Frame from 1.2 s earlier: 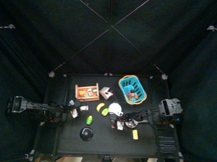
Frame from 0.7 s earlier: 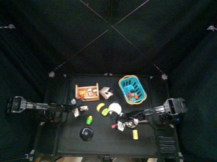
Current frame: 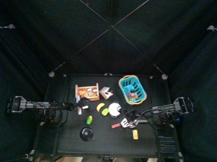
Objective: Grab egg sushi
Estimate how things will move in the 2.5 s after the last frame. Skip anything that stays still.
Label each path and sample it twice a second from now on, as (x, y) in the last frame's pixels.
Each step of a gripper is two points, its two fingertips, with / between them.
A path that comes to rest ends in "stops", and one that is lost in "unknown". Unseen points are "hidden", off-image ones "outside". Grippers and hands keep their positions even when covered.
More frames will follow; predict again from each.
robot's left gripper: (91, 100)/(92, 108) (93, 104)/(92, 112) (92, 107)/(92, 115) stops
robot's right gripper: (120, 129)/(124, 125) (128, 132)/(134, 129) (130, 133)/(137, 131) (132, 134)/(138, 132) stops

